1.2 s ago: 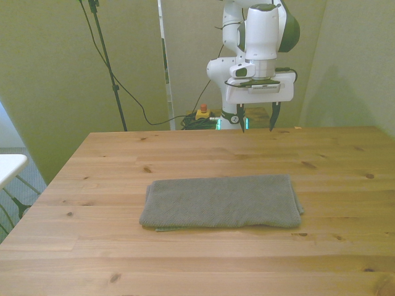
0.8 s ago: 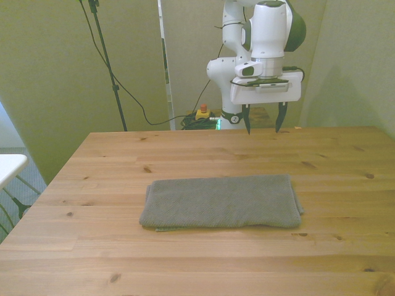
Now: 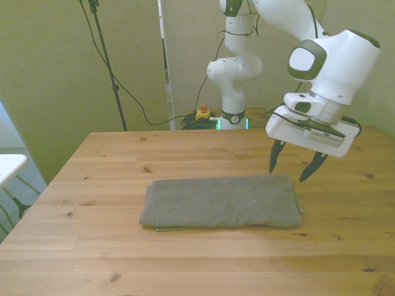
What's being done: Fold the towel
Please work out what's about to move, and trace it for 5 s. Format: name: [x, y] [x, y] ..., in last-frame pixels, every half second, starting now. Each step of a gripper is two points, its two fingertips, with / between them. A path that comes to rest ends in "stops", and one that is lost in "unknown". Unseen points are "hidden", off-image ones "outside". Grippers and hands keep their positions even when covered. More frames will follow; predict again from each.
grey towel: [221, 202] [221, 202] [221, 202] [221, 202] [221, 202] [221, 202] [221, 202] [220, 201] [212, 198] [199, 194] [188, 190]
gripper: [271, 170]/[299, 178] [283, 180]/[309, 190] [286, 185]/[310, 196] [270, 184]/[293, 197] [266, 184]/[289, 197] [265, 188]/[283, 198] [270, 192]/[278, 196] [273, 189]/[273, 189] [251, 166]/[251, 166] [218, 157]/[218, 157] [189, 153]/[189, 153]

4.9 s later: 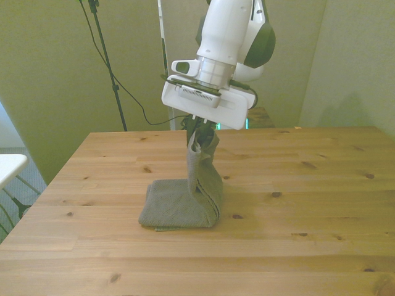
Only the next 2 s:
grey towel: [189, 189] [184, 195] [180, 195] [176, 196] [172, 197]
gripper: [194, 150]/[195, 150] [179, 168]/[179, 168] [162, 175]/[163, 175] [154, 176]/[160, 177] [153, 139]/[171, 141]

